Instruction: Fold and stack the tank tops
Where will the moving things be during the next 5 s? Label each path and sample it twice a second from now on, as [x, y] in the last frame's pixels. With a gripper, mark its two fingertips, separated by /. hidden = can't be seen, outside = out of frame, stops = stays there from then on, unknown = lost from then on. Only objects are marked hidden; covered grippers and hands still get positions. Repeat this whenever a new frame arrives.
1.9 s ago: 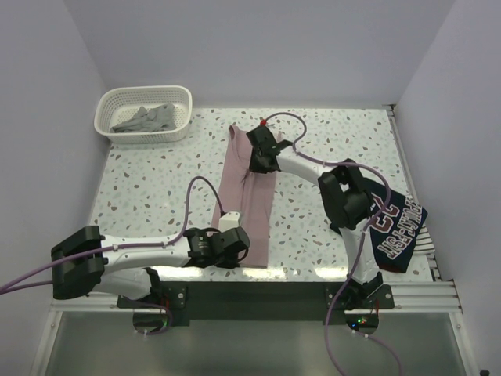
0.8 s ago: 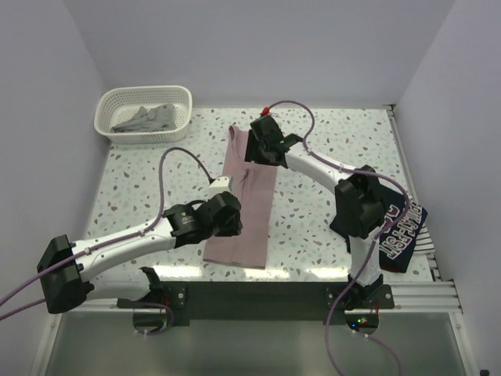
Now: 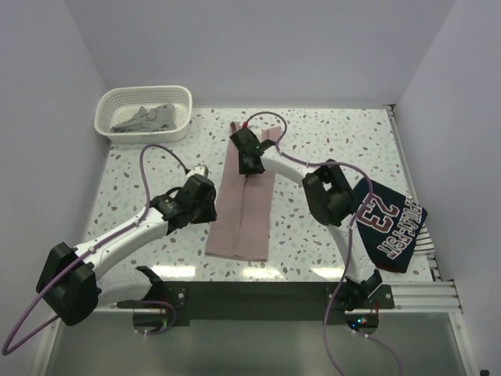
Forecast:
pink tank top: [246, 196] [257, 169] [258, 168] [258, 168] [258, 168] [258, 168] [257, 173] [255, 177] [252, 191] [253, 194] [253, 186]
robot's left gripper: [207, 215]/[215, 214] [212, 215]/[222, 213] [212, 221]/[223, 220] [215, 222]/[227, 220] [219, 217]/[230, 215] [222, 215]/[230, 213] [223, 214]/[225, 213] [229, 223]/[229, 223] [223, 258]/[223, 258] [228, 239]/[228, 239] [227, 205]/[227, 205]
robot's right gripper: [247, 171]/[254, 170] [247, 147]/[264, 146] [254, 142]/[275, 141] [283, 205]/[301, 208] [273, 222]/[289, 227] [274, 223]/[286, 228] [274, 221]/[279, 224] [276, 227]/[276, 227] [278, 261]/[278, 261] [276, 240]/[276, 240] [277, 213]/[277, 213]

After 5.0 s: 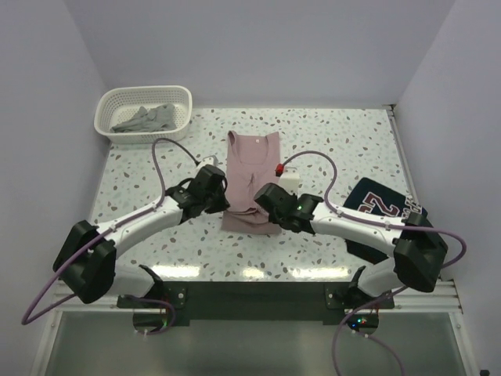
pink tank top: [253, 185] [253, 179] [253, 173] [253, 170] [253, 170] [252, 173] [250, 195] [252, 222] stops
robot's left gripper: [227, 204]/[227, 204] [228, 179]/[228, 179] [228, 171]/[228, 171] [228, 162]/[237, 158] [222, 152]/[227, 149] [228, 180]/[230, 179] [219, 173]/[222, 172] [209, 188]/[209, 188] [219, 178]/[219, 178] [227, 178]/[227, 178] [227, 171]/[228, 170]
robot's right gripper: [277, 211]/[277, 211] [275, 181]/[275, 181] [277, 169]/[277, 169] [271, 160]/[286, 163] [264, 171]/[276, 172] [253, 170]/[264, 171] [247, 205]/[259, 204] [251, 222]/[264, 221] [251, 223]/[264, 222] [248, 222]/[261, 221] [246, 221]/[262, 220]

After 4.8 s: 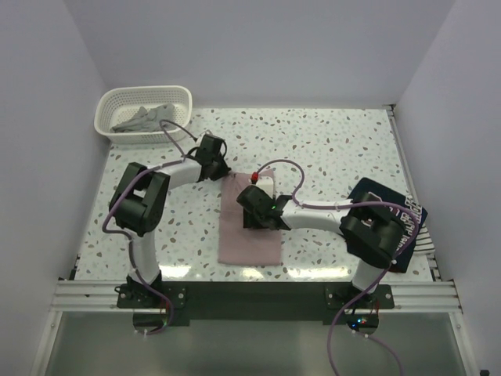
pink tank top: [250, 219] [250, 219] [250, 219] [250, 219] [250, 219] [250, 219] [250, 220] [250, 236] [253, 229] [254, 217] [252, 202]
robot's left gripper: [227, 172]/[227, 172] [222, 159]/[229, 156] [207, 232]/[217, 230] [207, 261]/[217, 259] [213, 261]/[222, 258] [215, 264]/[224, 261] [221, 263]/[222, 262] [220, 279]/[220, 279] [229, 241]/[229, 241] [227, 191]/[227, 191] [220, 169]/[232, 164]
robot's right gripper: [248, 222]/[262, 221] [247, 203]/[267, 203] [274, 239]/[292, 241] [275, 264]/[288, 267] [273, 264]/[281, 268] [276, 265]/[279, 267] [279, 265]/[279, 265] [273, 282]/[273, 282] [272, 254]/[272, 254] [286, 202]/[286, 202] [273, 170]/[294, 172]

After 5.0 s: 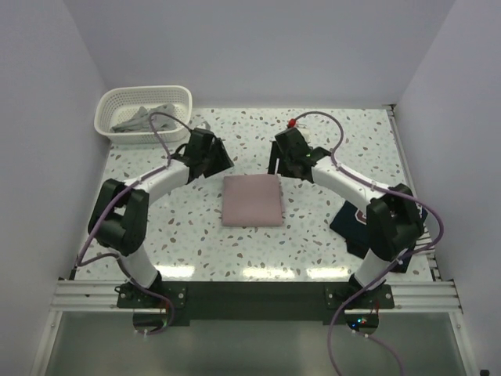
pink tank top: [252, 201] [252, 201] [252, 201] [254, 202] [257, 207] [257, 209] [273, 210] [295, 211] [318, 211] [338, 214] [363, 223]
robot's left gripper: [220, 169]/[232, 164] [220, 177]/[228, 174] [232, 192]/[239, 191] [236, 204]/[242, 204] [254, 223]/[260, 223] [245, 198]/[254, 198] [226, 205]/[235, 205] [215, 212]/[224, 213] [215, 214]/[224, 216] [217, 216]/[226, 218] [219, 217]/[227, 219]
robot's right gripper: [273, 169]/[294, 172] [278, 205]/[296, 207] [273, 228]/[286, 230] [287, 215]/[294, 217] [287, 179]/[298, 182] [282, 210]/[298, 215] [268, 211]/[282, 217] [280, 214]/[280, 214] [327, 201]/[327, 202] [354, 197]/[354, 197] [376, 206]/[400, 214]

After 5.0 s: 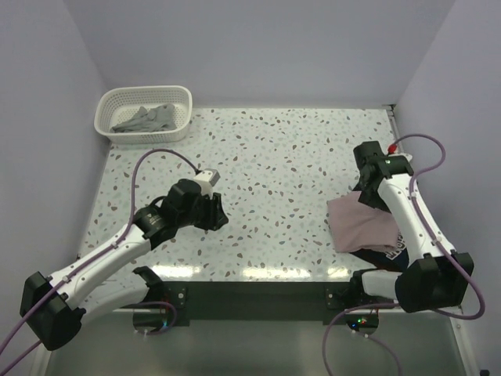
grey tank top: [148, 120] [148, 120] [148, 120] [148, 121] [146, 123] [150, 120] [149, 79] [197, 71] [233, 213] stops
robot's left gripper: [219, 217]/[227, 219] [219, 218]/[228, 220] [214, 215]/[224, 217] [175, 130]/[191, 122] [144, 134]/[158, 125] [154, 120]/[154, 120] [137, 36]/[137, 35] [138, 5]/[138, 5] [209, 125]/[224, 119] [186, 184]/[197, 180] [212, 219]/[221, 218]
robot's right gripper: [376, 206]/[401, 214] [362, 201]/[390, 213] [299, 197]/[327, 200] [262, 197]/[288, 196] [257, 207]/[283, 204] [258, 209]/[282, 205] [258, 205]/[283, 201] [275, 183]/[303, 183] [277, 200]/[304, 201] [257, 248]/[280, 245] [279, 209]/[279, 209]

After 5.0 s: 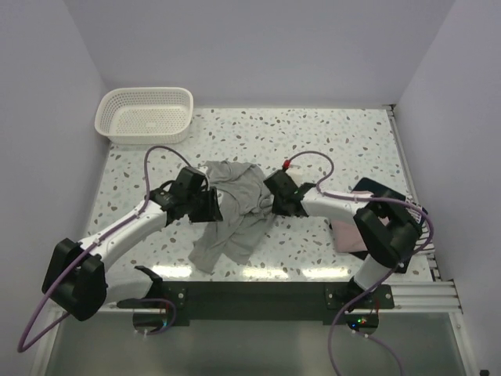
grey tank top: [235, 211] [270, 188] [270, 185] [270, 185] [270, 185] [270, 185] [270, 185] [268, 185] [268, 186] [265, 185] [261, 161]
robot's left gripper: [212, 219]/[221, 218] [230, 228]/[240, 230] [279, 236]/[290, 239] [295, 236]/[305, 237] [293, 238]/[302, 238] [296, 239]/[300, 240] [296, 235]/[296, 235] [258, 210]/[258, 210] [246, 205]/[246, 205] [229, 200]/[229, 200] [177, 127]/[177, 127]
robot's right gripper: [280, 209]/[280, 209] [296, 163]/[311, 167] [319, 180]/[333, 184] [326, 185]/[340, 189] [326, 189]/[339, 193] [326, 190]/[339, 194] [323, 196]/[336, 200] [314, 213]/[325, 216] [313, 216]/[324, 218] [317, 209]/[317, 209] [358, 115]/[358, 115]

